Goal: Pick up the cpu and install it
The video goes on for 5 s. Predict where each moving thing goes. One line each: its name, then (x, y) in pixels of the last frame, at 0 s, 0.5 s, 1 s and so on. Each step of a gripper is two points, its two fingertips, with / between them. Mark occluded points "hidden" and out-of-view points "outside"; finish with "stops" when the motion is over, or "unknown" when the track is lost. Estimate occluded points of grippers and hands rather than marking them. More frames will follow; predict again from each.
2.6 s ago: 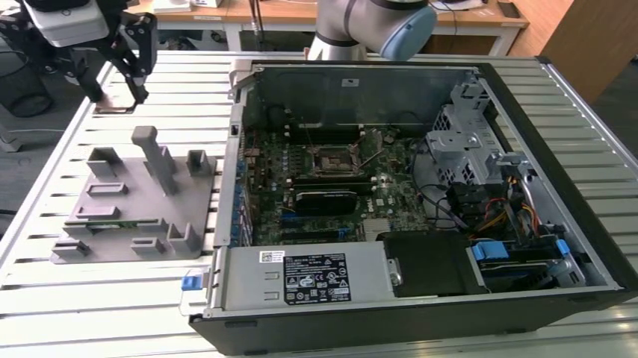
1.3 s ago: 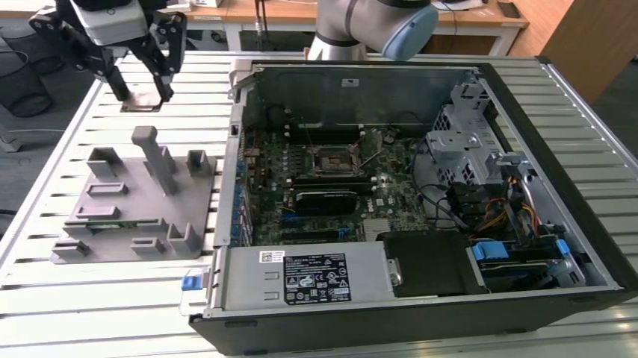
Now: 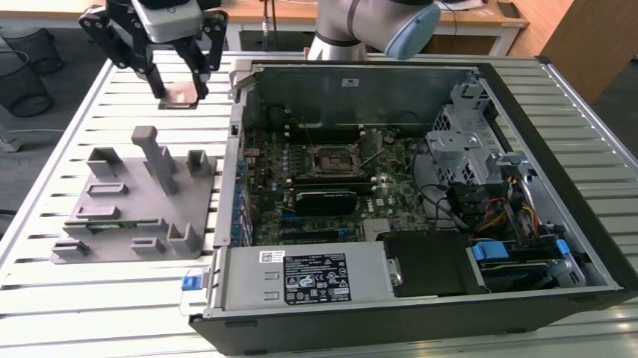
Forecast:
square silver CPU: (179, 96) (190, 96) (196, 95) (201, 94) (218, 94) (236, 92) (252, 90) (263, 85) (276, 82) (288, 80) (300, 79)
gripper: (205, 100)/(169, 99) (215, 100)/(179, 99) (220, 100)/(184, 99) (226, 100)/(191, 98) (243, 100)/(208, 98) (260, 99)/(226, 97) (274, 96)/(240, 94) (284, 91)/(251, 89) (295, 88)/(262, 86) (307, 86)/(275, 85) (318, 85)/(287, 83)

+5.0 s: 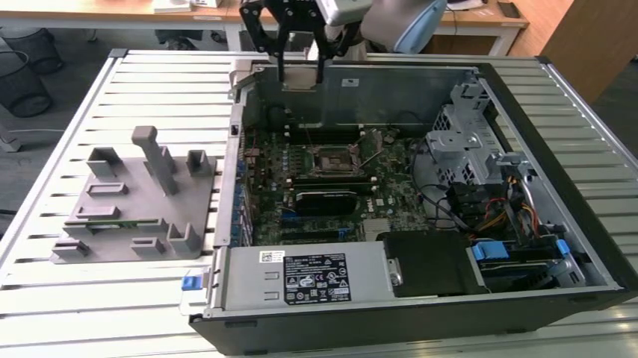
square silver CPU: (300, 79) (312, 78) (323, 78) (330, 78) stops
gripper: (318, 85)/(287, 83) (330, 84)/(299, 83) (342, 84)/(311, 82) (346, 84)/(314, 82) stops

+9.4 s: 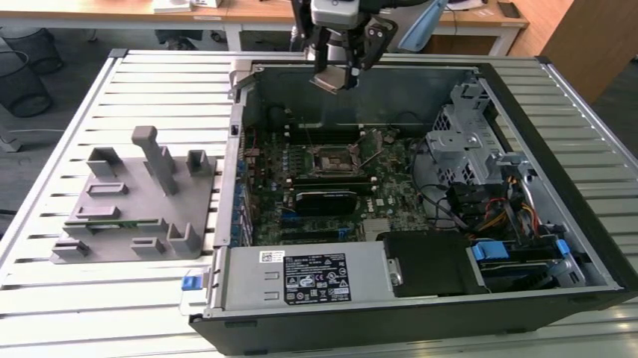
gripper: (348, 91)/(323, 78) (347, 92)/(324, 78) (347, 93)/(325, 78) (346, 94)/(326, 78) (345, 96)/(327, 78) (344, 97)/(329, 79) (343, 99)/(330, 80) (342, 101)/(331, 82) (341, 102)/(333, 83) stops

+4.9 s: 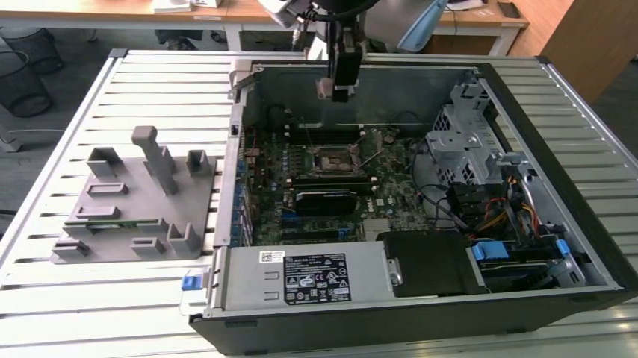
square silver CPU: (334, 88) (335, 90) (335, 91) (335, 92) (335, 95) (335, 97) (335, 100) (336, 102) (338, 106) (340, 109) (342, 111)
gripper: (338, 105)/(335, 85) (337, 106)/(337, 87) (336, 107)/(338, 88) (335, 109)/(338, 90) (335, 112)/(338, 92) (336, 114)/(336, 94) (337, 115)/(335, 96) (338, 118)/(335, 99) (345, 121)/(342, 102) (345, 125)/(342, 106) (345, 127)/(341, 108)

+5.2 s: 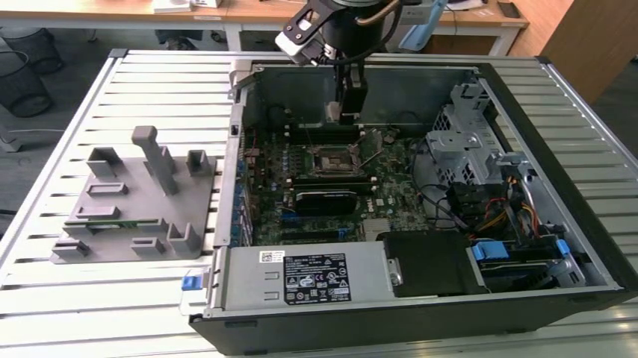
square silver CPU: (342, 111) (341, 114) (340, 116) (340, 120) (340, 123) (341, 126) (341, 129) (340, 132) (339, 135) (338, 138) (338, 141)
gripper: (345, 127)/(341, 108) (344, 129)/(341, 110) (344, 132)/(341, 113) (343, 135)/(340, 116) (343, 139)/(340, 119) (344, 141)/(341, 122) (344, 143)/(340, 125) (343, 147)/(340, 128) (342, 151)/(339, 132) (342, 154)/(338, 136) (341, 157)/(338, 139)

